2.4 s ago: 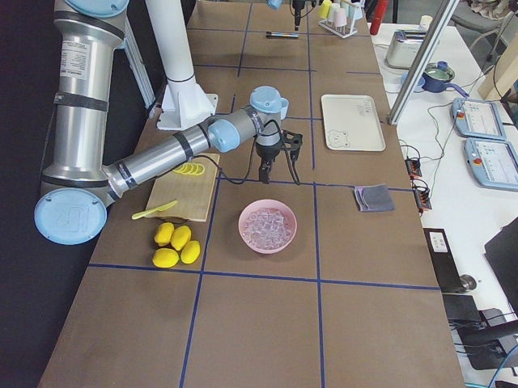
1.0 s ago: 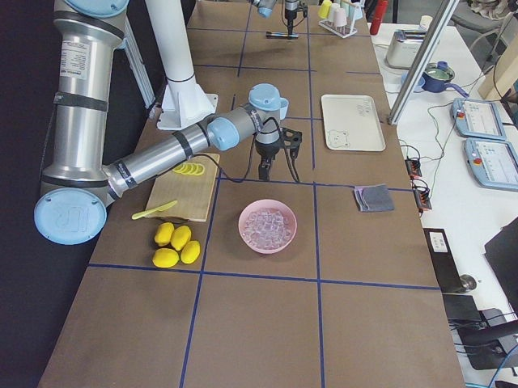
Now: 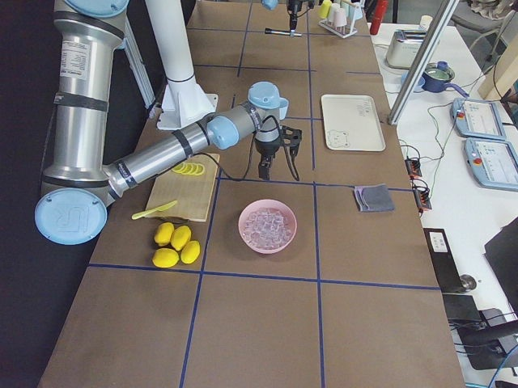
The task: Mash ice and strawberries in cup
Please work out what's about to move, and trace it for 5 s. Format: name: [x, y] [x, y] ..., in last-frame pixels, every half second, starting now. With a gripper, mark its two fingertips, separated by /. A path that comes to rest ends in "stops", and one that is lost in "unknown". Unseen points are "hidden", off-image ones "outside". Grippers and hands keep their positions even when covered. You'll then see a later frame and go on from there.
metal muddler with black tip: [283, 32] [285, 47] [286, 62] [287, 77] [289, 76] [290, 74] [286, 76] [284, 80] [285, 85] [285, 79] [284, 73]
robot's left gripper: [292, 37]/[292, 39] [291, 56]/[290, 57] [285, 77]/[283, 78] [294, 79]/[291, 80] [301, 71]/[297, 72] [299, 69]/[295, 70] [294, 70]/[290, 73] [292, 74]/[289, 77] [293, 81]/[290, 84] [293, 85]/[290, 88] [292, 73]/[288, 76]

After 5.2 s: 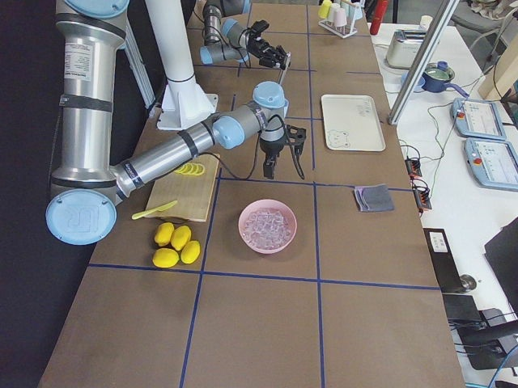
metal muddler with black tip: [284, 70] [283, 65] [283, 60] [293, 48] [293, 33] [288, 27] [284, 29] [281, 31] stops
robot's left gripper: [292, 65]/[288, 68] [291, 48]/[287, 52] [292, 54]/[288, 58] [307, 48]/[304, 51] [303, 30]/[303, 33] [294, 30]/[294, 33] [291, 33]/[291, 36] stops

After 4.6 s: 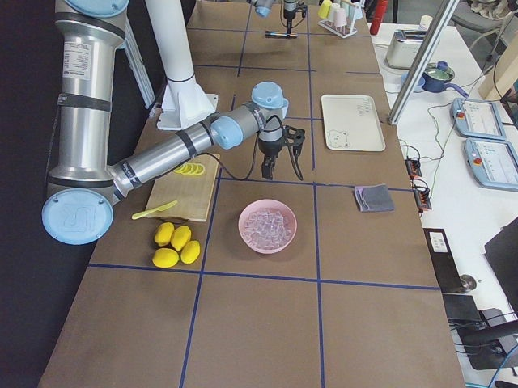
robot's left gripper: [289, 35]/[289, 38] [289, 33]/[289, 39] [291, 25]/[290, 32] [290, 13]/[289, 18] [287, 0]/[286, 6] outside outside outside outside outside outside
robot's right gripper: [275, 158]/[270, 178] [275, 157]/[270, 178] [270, 162]/[265, 183] [263, 198]/[261, 222] [258, 234]/[259, 261] [266, 238]/[268, 266] [265, 227]/[266, 256] stops

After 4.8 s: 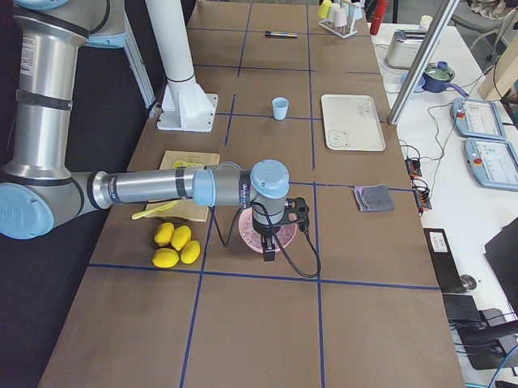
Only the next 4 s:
robot's right gripper: [264, 228]/[267, 256] [265, 229]/[268, 256] [264, 230]/[268, 257] [257, 240]/[261, 267] [250, 244]/[254, 271] [251, 241]/[253, 269] [251, 243]/[252, 271] stops

